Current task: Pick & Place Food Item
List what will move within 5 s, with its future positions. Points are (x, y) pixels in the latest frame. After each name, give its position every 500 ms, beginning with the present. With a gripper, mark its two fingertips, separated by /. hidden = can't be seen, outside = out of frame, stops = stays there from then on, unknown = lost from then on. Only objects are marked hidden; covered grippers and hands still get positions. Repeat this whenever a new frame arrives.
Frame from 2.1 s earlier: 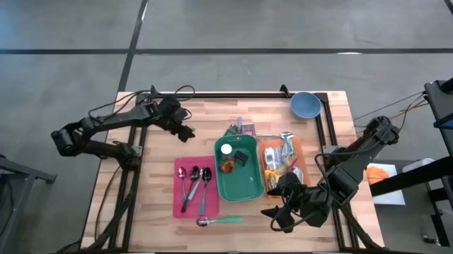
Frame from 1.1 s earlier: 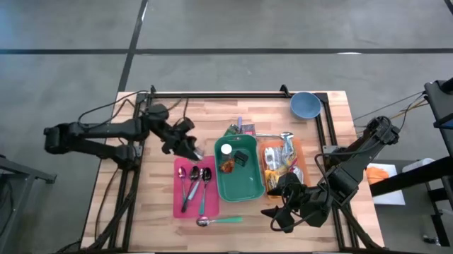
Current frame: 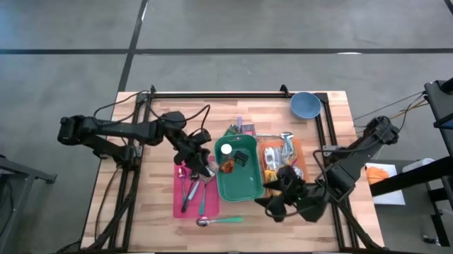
small clear spice shaker: (210, 171) (210, 172) (207, 179) (205, 181) (203, 183) (201, 184) (200, 186) (200, 186) (202, 183) (207, 177) (211, 171)
robot's left gripper: (212, 176)/(209, 177) (211, 178)/(209, 179) (208, 186)/(205, 187) (208, 186)/(205, 186) (203, 191)/(199, 192) (201, 192)/(196, 193) (200, 193)/(195, 194) (202, 192)/(194, 193) (202, 191)/(193, 191) (195, 188)/(187, 189) (194, 186)/(186, 187)
robot's right gripper: (254, 199)/(263, 186) (235, 187)/(239, 166) (228, 184)/(227, 163) (222, 183)/(221, 160) (210, 196)/(205, 172) (202, 199)/(196, 178) (199, 195)/(195, 183) (200, 196)/(196, 184) (199, 191)/(197, 180) (207, 181)/(208, 172) (216, 175)/(218, 167)

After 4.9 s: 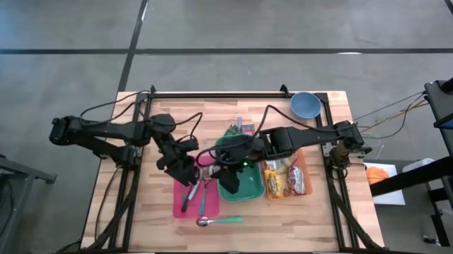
small clear spice shaker: (211, 171) hidden hidden hidden hidden hidden hidden hidden (244, 178) (244, 178) hidden
robot's left gripper: (195, 186)/(187, 187) (193, 185)/(185, 187) (182, 183)/(171, 185) (175, 178)/(166, 182) (175, 178)/(166, 182) (176, 178)/(167, 182) (176, 178)/(168, 182) (177, 177)/(169, 181) (177, 177)/(170, 182) (180, 174)/(173, 180) (189, 176)/(186, 184)
robot's right gripper: (211, 177)/(214, 168) (230, 173)/(233, 165) (239, 180)/(244, 172) (243, 182)/(245, 174) (245, 182)/(246, 173) (244, 182)/(245, 174) (244, 184)/(245, 173) (243, 188)/(246, 171) (236, 189)/(240, 171) (235, 184)/(240, 166) (236, 172)/(245, 153)

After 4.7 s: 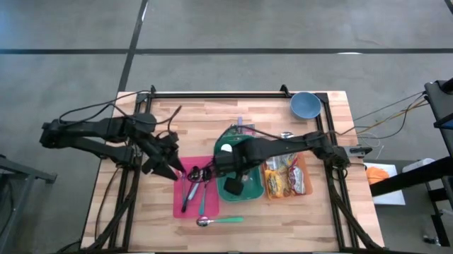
robot's left gripper: (184, 172)/(177, 180) (192, 180)/(192, 187) (205, 180)/(205, 188) (209, 145)/(221, 146) (220, 122)/(232, 122) (220, 124)/(233, 124) (216, 126)/(230, 127) (220, 125)/(233, 130) (217, 124)/(229, 130) (215, 127)/(227, 133) (211, 127)/(223, 133)
robot's right gripper: (233, 181)/(240, 163) (241, 174)/(249, 155) (247, 184)/(255, 164) (262, 171)/(273, 152) (275, 159)/(290, 146) (276, 155)/(292, 145) (275, 155)/(292, 146) (275, 155)/(292, 145) (274, 155)/(291, 146) (272, 157)/(288, 148) (270, 163)/(285, 152)

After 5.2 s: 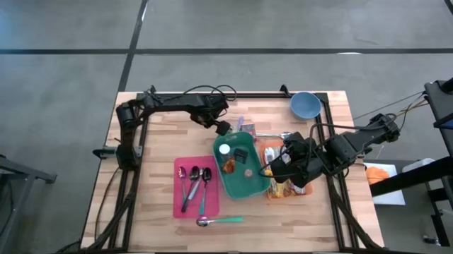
small clear spice shaker: (248, 174) (248, 174) (248, 175) (249, 175) (249, 176) (249, 176) (249, 176) (249, 177) (250, 179) (251, 184) hidden
green tray: (241, 166) (241, 166) (241, 167) (241, 168) (241, 168) (241, 169) (241, 169) (241, 169) (242, 172) (244, 177) (245, 180)
white-capped spice jar: (226, 159) (226, 159) (227, 160) (227, 160) (227, 161) (227, 161) (227, 161) (227, 161) (228, 163) (230, 167) (231, 169)
black spice tin: (240, 155) (240, 156) (240, 156) (240, 157) (241, 157) (241, 157) (241, 157) (241, 158) (242, 160) (244, 164) (246, 167)
robot's left gripper: (208, 127)/(220, 133) (206, 125)/(219, 131) (216, 126)/(229, 130) (218, 130)/(230, 135) stops
robot's right gripper: (270, 163)/(285, 152) (270, 164)/(285, 153) (270, 165)/(285, 154) (269, 165)/(284, 155) (268, 167)/(283, 157) (259, 192)/(268, 174) (262, 213)/(260, 191) (260, 212)/(256, 195) (258, 204)/(257, 200) (259, 210)/(259, 210) (256, 212)/(256, 212)

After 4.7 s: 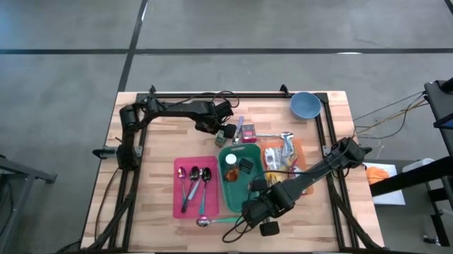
green spice bottle: (222, 138) (222, 138) (220, 137) (219, 137) (216, 135) (213, 132) hidden (224, 138) (229, 147) (225, 160) (227, 161)
robot's left gripper: (214, 133)/(228, 136) (215, 132)/(229, 136) (213, 136)/(226, 140) (216, 136)/(223, 138) (213, 136)/(219, 139) (210, 129)/(217, 133) (209, 123)/(215, 128) (218, 139)/(222, 147) (223, 148)/(225, 157) (225, 162)/(224, 171) (225, 163)/(224, 173)
robot's right gripper: (258, 211)/(258, 211) (257, 213)/(257, 213) (258, 216)/(256, 209) (259, 218)/(256, 207) (259, 211)/(257, 200) (259, 205)/(258, 193) (261, 174)/(266, 165) (255, 150)/(261, 144) (243, 151)/(251, 143) (232, 165)/(237, 147) (232, 169)/(236, 152)

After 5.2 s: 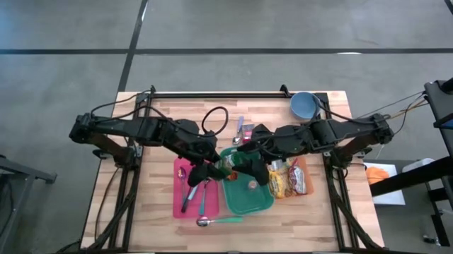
green spice bottle: (228, 162) (228, 162) (228, 162) (228, 162) (233, 160) (238, 159) hidden hidden hidden hidden hidden
robot's left gripper: (226, 166)/(224, 175) (225, 167)/(224, 175) (225, 168)/(224, 176) (226, 164)/(224, 177) (218, 157)/(217, 174) (203, 146)/(204, 162) (199, 146)/(202, 162) stops
robot's right gripper: (233, 169)/(237, 151) (230, 172)/(234, 154) (230, 168)/(232, 158) (230, 168)/(231, 159) (235, 169)/(237, 160) (248, 169)/(252, 161) (246, 177)/(249, 168) (243, 175)/(245, 166) (241, 177)/(243, 168) (241, 181)/(243, 170) (240, 184)/(243, 168)

